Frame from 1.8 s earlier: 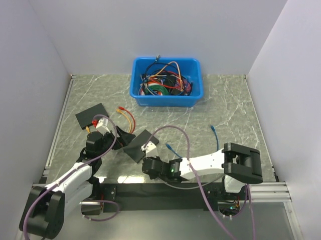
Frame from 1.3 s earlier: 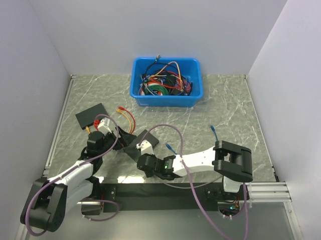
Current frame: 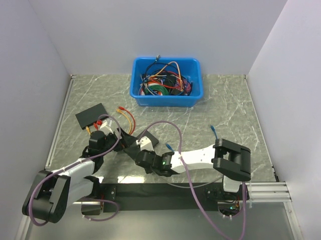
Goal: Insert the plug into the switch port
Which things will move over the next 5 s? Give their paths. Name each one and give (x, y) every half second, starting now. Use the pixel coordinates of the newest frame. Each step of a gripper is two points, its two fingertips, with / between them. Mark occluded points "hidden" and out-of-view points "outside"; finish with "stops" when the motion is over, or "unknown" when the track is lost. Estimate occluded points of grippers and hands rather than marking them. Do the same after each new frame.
black network switch: (141, 146) (142, 145) (142, 145) (142, 144) (143, 143) (144, 141) (145, 140) (147, 138) (145, 136) stops
grey network cable: (179, 181) (178, 181) (178, 181) (178, 180) (178, 179) (178, 178) (179, 177) (179, 176) (178, 175) stops
robot's left gripper: (127, 142)/(137, 138) (129, 141)/(140, 138) (130, 141)/(140, 138) (130, 141)/(141, 138) (132, 140)/(143, 138) (133, 138)/(144, 136) (135, 136)/(146, 135) (138, 134)/(149, 133) (140, 129)/(150, 127) (141, 131)/(151, 128) (142, 139)/(154, 137)
robot's right gripper: (146, 164)/(147, 164) (144, 164)/(145, 164) (145, 164)/(146, 164) (146, 163)/(146, 162) (147, 162)/(147, 161) (149, 157)/(149, 157) (148, 156)/(149, 156) (149, 154)/(149, 153) (140, 148)/(141, 148) (136, 150)/(142, 146) (152, 149)/(159, 146)

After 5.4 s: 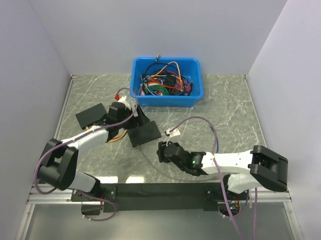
blue network cable: (200, 152) (200, 152) (200, 152) (200, 152) (200, 152) (196, 159) (193, 157) (185, 155) (185, 151) (187, 150) (192, 150)
robot's left gripper: (136, 123)/(149, 120) (133, 128)/(146, 124) (128, 132)/(141, 128) (118, 127)/(132, 122) (110, 126)/(126, 122) (113, 126)/(129, 123) (131, 106)/(144, 107) (137, 112)/(147, 116) (137, 113)/(147, 116) (122, 114)/(137, 112) (122, 106)/(137, 103)
robot's right gripper: (157, 152)/(166, 149) (173, 145)/(182, 145) (176, 148)/(185, 148) (172, 148)/(180, 147) (167, 149)/(173, 148) (169, 148)/(170, 148) (165, 146)/(166, 146) (161, 152)/(162, 152) (161, 146)/(161, 146) (166, 143)/(167, 143) (172, 142)/(172, 142)

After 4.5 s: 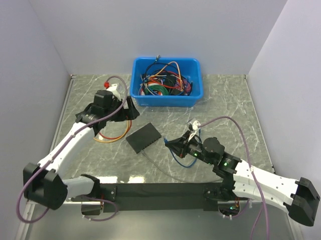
blue network cable: (187, 149) (192, 150) (196, 153) (195, 157) (192, 160) (190, 160) (187, 160) (184, 160) stops
robot's left gripper: (123, 115)/(138, 113) (121, 109)/(137, 106) (128, 119)/(142, 117) (133, 130)/(147, 128) (132, 135)/(146, 132) stops
robot's right gripper: (166, 143)/(166, 143) (171, 142)/(172, 142) (175, 144)/(176, 144) (172, 148)/(173, 148) (166, 151)/(166, 151) (164, 154)/(165, 154) (157, 152)/(157, 152) (154, 152)/(154, 152) (153, 152)/(153, 152) (154, 151)/(154, 150) (156, 149)/(156, 148)

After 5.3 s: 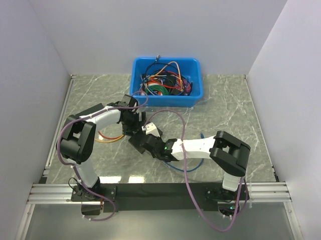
black network switch: (145, 138) (145, 138) (145, 138) (146, 138) (146, 138) (149, 137) (152, 135) (154, 134) (154, 133) (154, 130) (153, 128)
grey network cable: (180, 175) (180, 175) (180, 175) (181, 175) (181, 174) (182, 174) (184, 174) (185, 173) (186, 172) (186, 170) (185, 168)
blue network cable: (184, 158) (183, 158) (183, 158) (183, 158) (183, 158) (186, 157) (189, 156) (191, 155) (193, 153) (193, 150) (193, 147)
robot's left gripper: (134, 136)/(147, 134) (133, 136)/(147, 134) (135, 136)/(148, 136) (136, 135)/(149, 136) (137, 134)/(150, 136) (140, 132)/(152, 135) (143, 132)/(155, 135) (146, 130)/(157, 134) (146, 129)/(158, 133) (146, 128)/(158, 132) (145, 124)/(157, 128)
robot's right gripper: (155, 149)/(155, 149) (153, 150)/(153, 150) (153, 150)/(154, 150) (154, 150)/(154, 150) (154, 149)/(155, 149) (156, 148)/(156, 147) (159, 146)/(159, 146) (161, 144)/(162, 144) (162, 142)/(162, 142) (161, 139)/(161, 139) (159, 136)/(160, 136)

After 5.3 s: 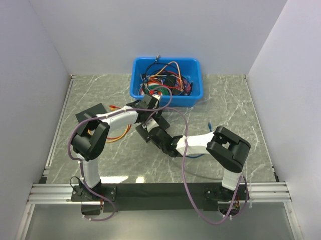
black network switch: (152, 127) (156, 133) stops
robot's left gripper: (145, 124)/(157, 128) (146, 131)/(159, 134) (143, 135)/(156, 138) (136, 127)/(150, 130) (110, 107)/(129, 108) (97, 107)/(117, 105) (93, 107)/(113, 104) (92, 107)/(112, 104) (92, 107)/(112, 104) stops
robot's right gripper: (159, 137)/(160, 135) (154, 133)/(159, 130) (151, 140)/(157, 136) (148, 162)/(154, 158) (161, 164)/(167, 161) (167, 164)/(173, 161) (168, 164)/(176, 160) (170, 162)/(178, 159) (169, 157)/(176, 155) (171, 154)/(177, 152) (177, 147)/(183, 146)

